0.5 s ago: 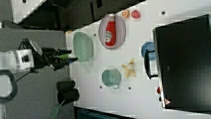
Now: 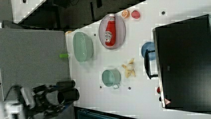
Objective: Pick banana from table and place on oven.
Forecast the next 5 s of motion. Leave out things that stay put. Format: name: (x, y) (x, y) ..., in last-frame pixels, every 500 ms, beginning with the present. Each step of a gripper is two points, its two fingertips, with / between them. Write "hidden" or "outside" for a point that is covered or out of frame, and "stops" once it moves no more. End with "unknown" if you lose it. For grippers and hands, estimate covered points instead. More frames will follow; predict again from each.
peeled toy banana: (130, 68) (130, 68) (130, 68) (130, 68) (130, 68) (129, 68) (129, 67) (117, 63) (84, 61) (87, 60) (121, 61)
black robot gripper: (65, 86)/(72, 103) (82, 77)/(90, 91) (100, 68)/(108, 79) (111, 65)/(120, 75) (122, 66)/(130, 75) (125, 67)/(131, 74) (127, 69)/(131, 73) (115, 66)/(120, 69) (84, 65)/(90, 69) (86, 65)/(92, 69) (119, 65)/(125, 71)

